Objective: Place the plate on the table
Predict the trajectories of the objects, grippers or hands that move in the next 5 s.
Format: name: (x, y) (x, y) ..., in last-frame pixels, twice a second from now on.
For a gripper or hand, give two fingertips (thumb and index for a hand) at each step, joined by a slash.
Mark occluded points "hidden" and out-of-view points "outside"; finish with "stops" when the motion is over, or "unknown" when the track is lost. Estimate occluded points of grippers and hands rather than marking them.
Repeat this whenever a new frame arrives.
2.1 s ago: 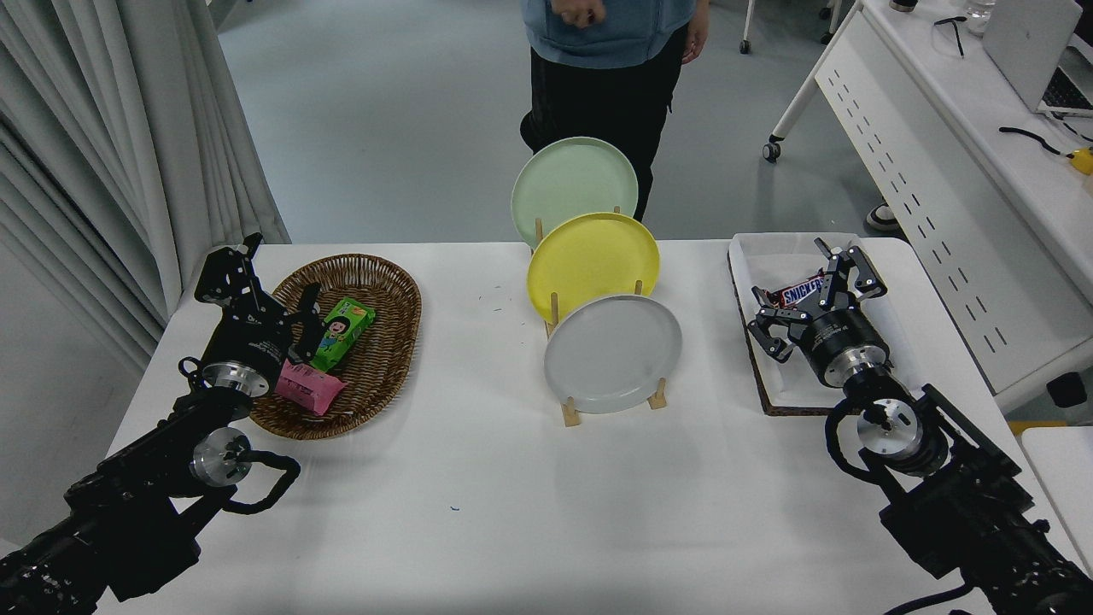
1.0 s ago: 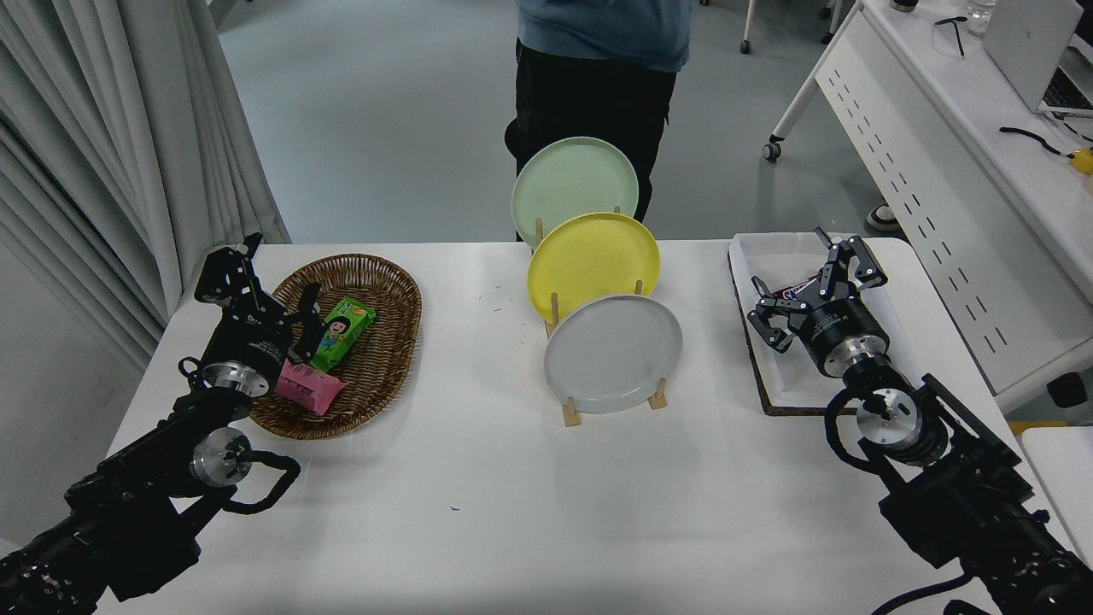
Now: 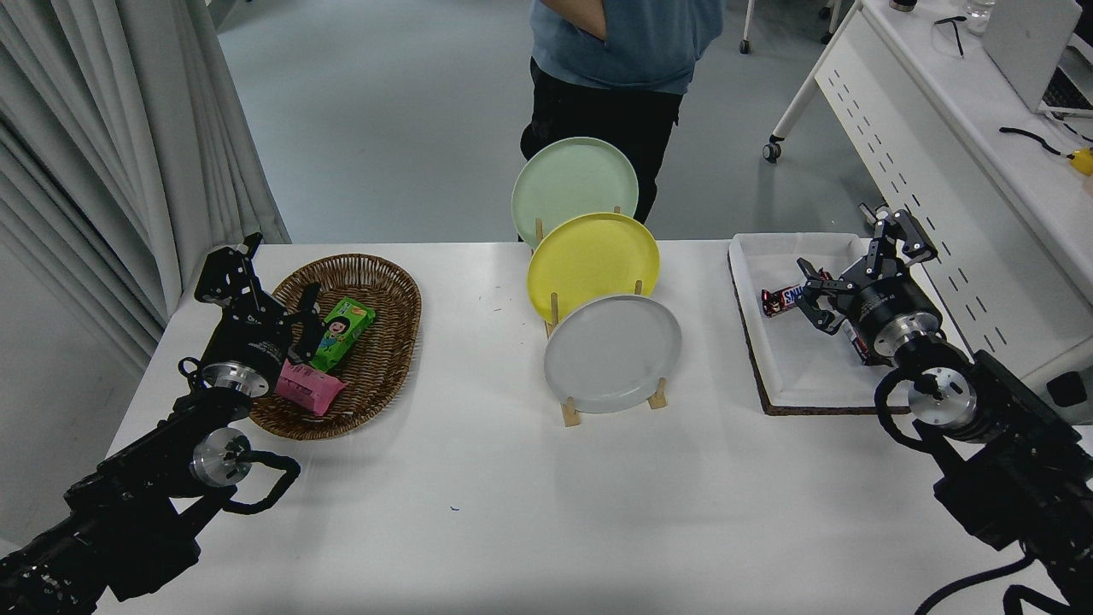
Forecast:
robot's right gripper: (872, 208)/(812, 256) (861, 197)/(816, 255) (826, 210)/(816, 274) (809, 209)/(808, 274) (783, 210)/(773, 281) (757, 233)/(733, 303) (701, 228)/(676, 298) (627, 268)/(614, 340) (632, 262)/(623, 333) (642, 243)/(636, 311) (643, 245)/(639, 304)

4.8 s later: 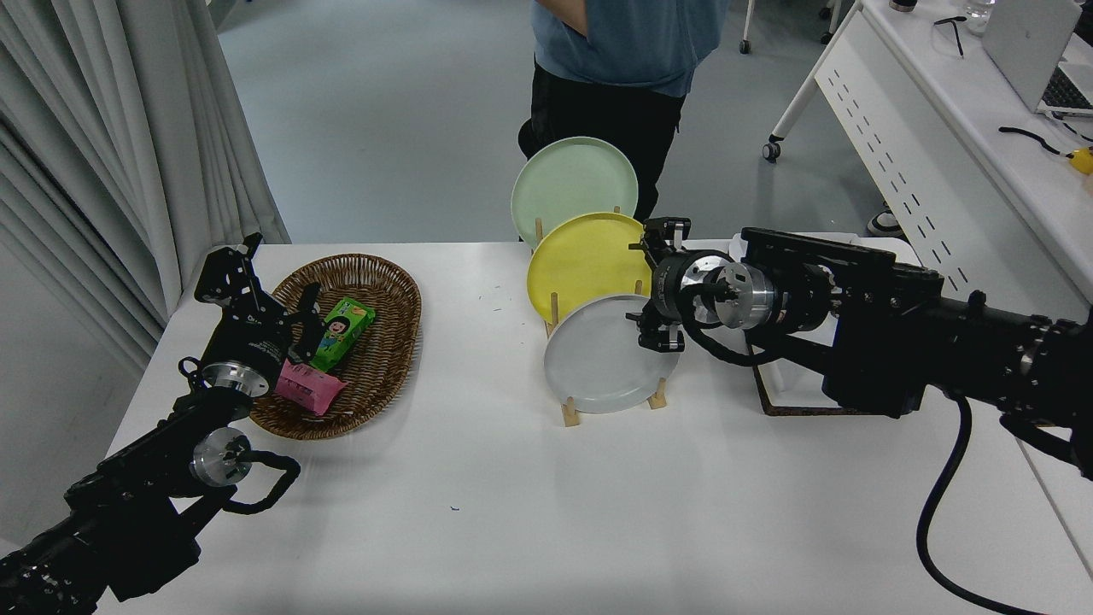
robot's right gripper: (643, 244)/(639, 306) (627, 250)/(625, 308) (622, 265)/(621, 300) (622, 277)/(622, 309) (625, 280)/(625, 306) (627, 284)/(627, 304) (631, 282)/(631, 300) (636, 278)/(635, 291) (637, 279)/(637, 289) (636, 289)/(636, 289) (629, 269)/(629, 269)

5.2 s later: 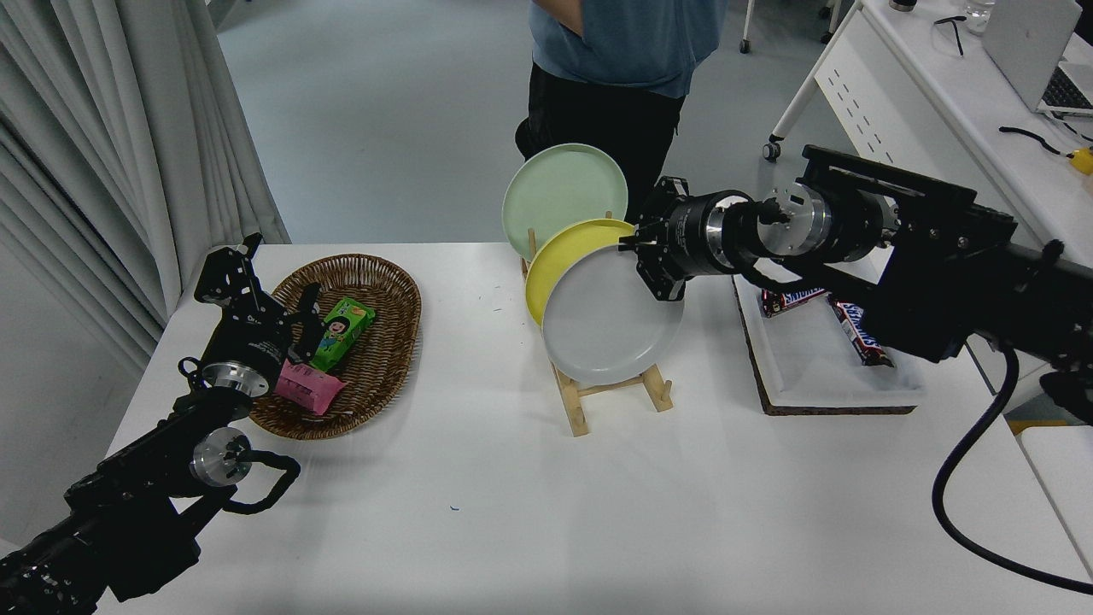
grey plate: (613, 316) (601, 277) (573, 275) (532, 349) (489, 425) (521, 425) (526, 442) (518, 488) (520, 509) (531, 507) (541, 506)
robot's right gripper: (631, 241)/(631, 241) (624, 194)/(624, 194) (604, 185)/(604, 185) (569, 260)/(569, 260) (528, 347)/(528, 347) (573, 374)/(573, 374) (587, 386)/(587, 386) (579, 447)/(579, 447) (580, 464)/(580, 464) (593, 464)/(593, 464) (601, 463)/(601, 463)

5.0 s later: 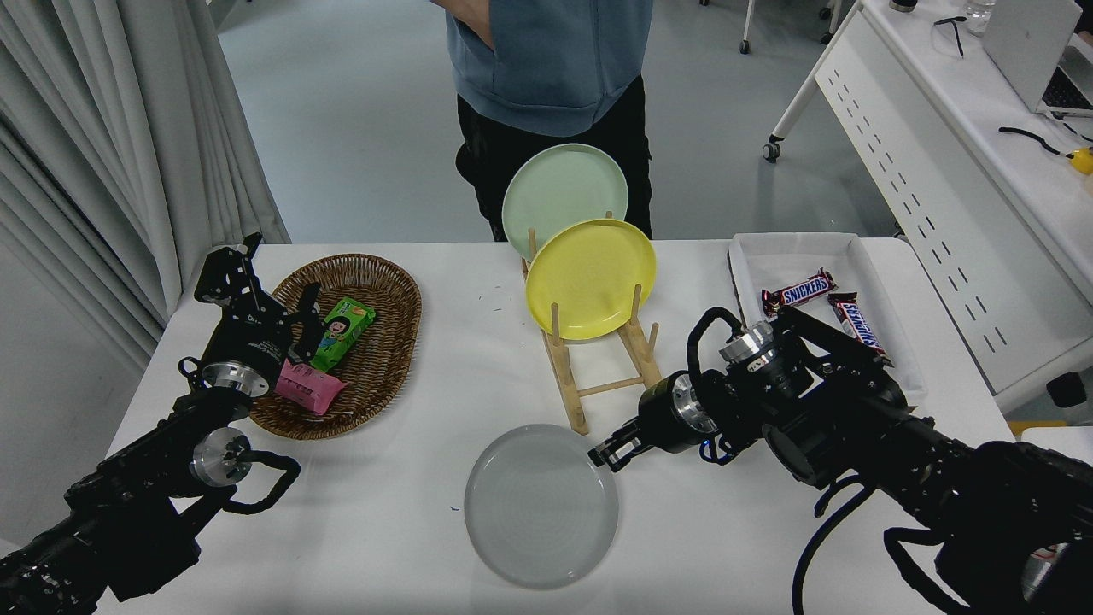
human hand on the left: outside outside outside (610, 0)/(648, 6) (591, 0)/(619, 5) (563, 17)/(581, 29) (474, 77)/(469, 93) (515, 51)/(519, 62) (494, 36)/(495, 56) (491, 41)/(502, 67) (494, 38)/(504, 60)
robot's right gripper: (601, 463)/(601, 463) (603, 463)/(603, 463) (618, 449)/(589, 472) (611, 437)/(570, 473) (569, 435)/(533, 483) (533, 367)/(502, 425) (519, 273)/(491, 340) (579, 173)/(535, 236) (745, 123)/(691, 184) (798, 191)/(745, 246) (889, 218)/(823, 261)

